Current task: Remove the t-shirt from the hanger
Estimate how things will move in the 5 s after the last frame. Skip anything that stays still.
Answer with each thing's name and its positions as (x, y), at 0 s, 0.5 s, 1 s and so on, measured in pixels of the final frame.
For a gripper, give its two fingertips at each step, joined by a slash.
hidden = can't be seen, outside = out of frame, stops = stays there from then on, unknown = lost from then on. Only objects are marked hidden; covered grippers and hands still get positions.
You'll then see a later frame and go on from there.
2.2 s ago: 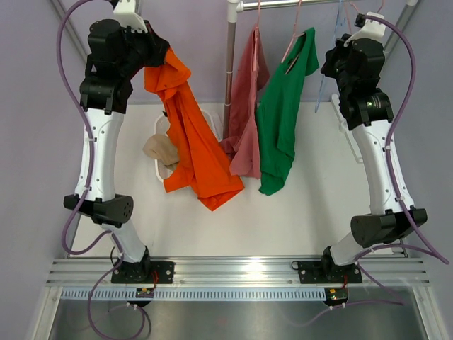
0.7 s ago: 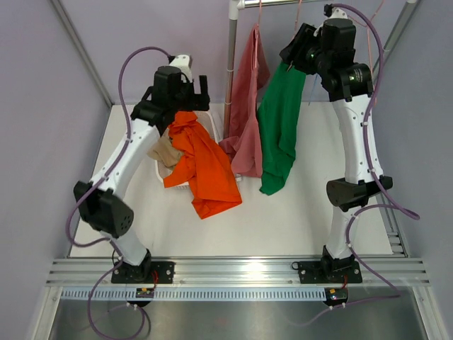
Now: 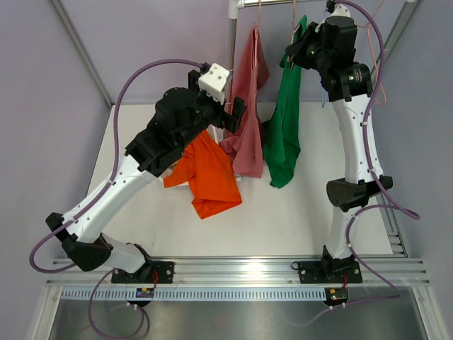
green t-shirt: (285, 113) (286, 107) (287, 107) (286, 107) (287, 105) (286, 113) (284, 130) (280, 144) (273, 171) (274, 190) (197, 169)
pink wire hanger: (293, 51) (292, 49) (296, 54) (297, 54) (299, 53) (299, 57) (300, 72) (319, 105) (322, 119) (300, 70) (310, 57)
robot's left gripper: (218, 90)/(246, 106) (253, 96)/(279, 119) (272, 113)/(297, 139) (282, 128)/(308, 153) (293, 143)/(293, 143) (295, 161)/(295, 161) (280, 199)/(280, 199) (285, 144)/(285, 144) (281, 123)/(281, 123) (274, 180)/(274, 180) (187, 84)/(187, 84)
robot's right gripper: (288, 50)/(288, 50) (289, 49)/(289, 49) (296, 62)/(296, 62) (293, 62)/(293, 62) (296, 58)/(296, 58) (299, 55)/(299, 55) (294, 57)/(294, 57) (318, 96)/(318, 96) (321, 107)/(321, 107) (297, 55)/(297, 55) (306, 38)/(306, 38)

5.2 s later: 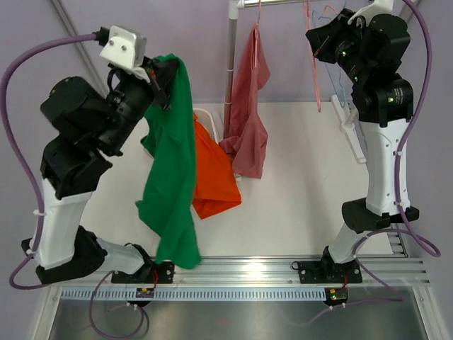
green t-shirt: (170, 161) (177, 130) (166, 127) (176, 154) stops
dusty pink t-shirt: (248, 111) (248, 111) (248, 111) (248, 111) (248, 111) (248, 111) (248, 111) (248, 111) (251, 110) (255, 106) (264, 126)
pink wire hanger: (313, 52) (315, 49) (307, 54) (293, 53) (302, 57) (295, 57) (297, 58) (293, 58) (291, 57) (299, 57) (298, 55)
pink wire hanger: (256, 55) (256, 55) (256, 55) (256, 55) (256, 55) (256, 55) (256, 55) (255, 55) (256, 56) (262, 52) (273, 77)
blue wire hanger: (333, 51) (333, 51) (332, 49) (329, 51) (325, 51) (322, 50) (325, 51) (326, 50) (325, 50) (323, 50) (333, 48)
robot's left gripper: (178, 60)/(178, 60) (179, 37)/(179, 37) (162, 36)/(162, 36) (176, 99)/(197, 97) (198, 93)/(227, 100) (217, 101)/(245, 113) (221, 105)/(249, 118) (219, 103)/(246, 117) (223, 106)/(251, 121) (229, 110)/(256, 127) (245, 140)/(274, 162)
robot's right gripper: (310, 33)/(310, 33) (312, 32)/(312, 32) (305, 46)/(305, 46) (304, 47)/(321, 52) (285, 34)/(300, 36) (263, 45)/(275, 49) (252, 47)/(263, 50) (249, 52)/(252, 53) (249, 53)/(249, 53) (258, 47)/(258, 47) (271, 78)/(271, 78)

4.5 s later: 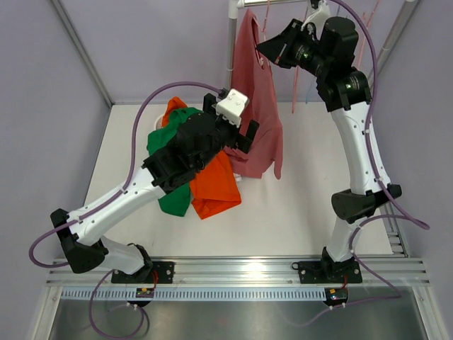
dusty pink t-shirt: (255, 106) (264, 126) (261, 135) (257, 129) (256, 129) (254, 134) (248, 144) (251, 162) (246, 156) (225, 129) (213, 117)
pink wire hanger: (262, 52) (273, 77) (274, 83) (264, 80) (261, 80) (255, 78) (254, 80) (310, 142) (307, 143) (287, 107) (282, 77)
blue wire hanger: (323, 50) (333, 48) (331, 49) (333, 50) (332, 50) (336, 51) (338, 50) (333, 50) stops
robot's left gripper: (229, 110)/(256, 127) (245, 140)/(274, 162) (253, 172)/(281, 197) (248, 169)/(275, 191) (258, 169)/(258, 169) (261, 196)/(261, 197) (259, 220)/(259, 220) (236, 171)/(237, 172) (222, 82)/(222, 82) (179, 39)/(179, 39) (143, 3)/(143, 3)
robot's right gripper: (258, 47)/(258, 47) (271, 78)/(271, 78) (267, 77)/(267, 78) (257, 78)/(258, 78) (257, 80)/(257, 80) (250, 74)/(250, 74) (246, 65)/(246, 65) (294, 122)/(294, 122) (290, 127)/(290, 127) (272, 89)/(272, 89) (274, 59)/(274, 59)

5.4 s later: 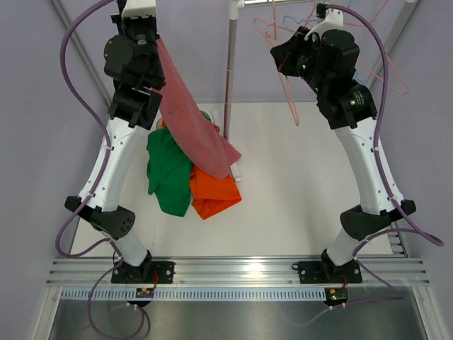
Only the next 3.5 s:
dusty pink t-shirt: (193, 122) (195, 137) (197, 140) stops
pink wire hanger: (283, 67) (289, 57) (289, 51) (281, 54) (273, 59) (274, 59) (269, 57) (269, 59)
robot's left gripper: outside (170, 68)/(170, 68) (192, 129)/(192, 129) (189, 151)/(201, 150) (180, 130)/(206, 128) (162, 110)/(194, 107) (158, 129)/(190, 130) (154, 157)/(183, 159)
robot's right gripper: (274, 50)/(274, 50) (278, 35)/(278, 35) (281, 27)/(281, 27) (274, 36)/(274, 37) (269, 44)/(274, 45) (272, 48)/(288, 50) (293, 100)/(321, 98) (304, 155)/(330, 153)

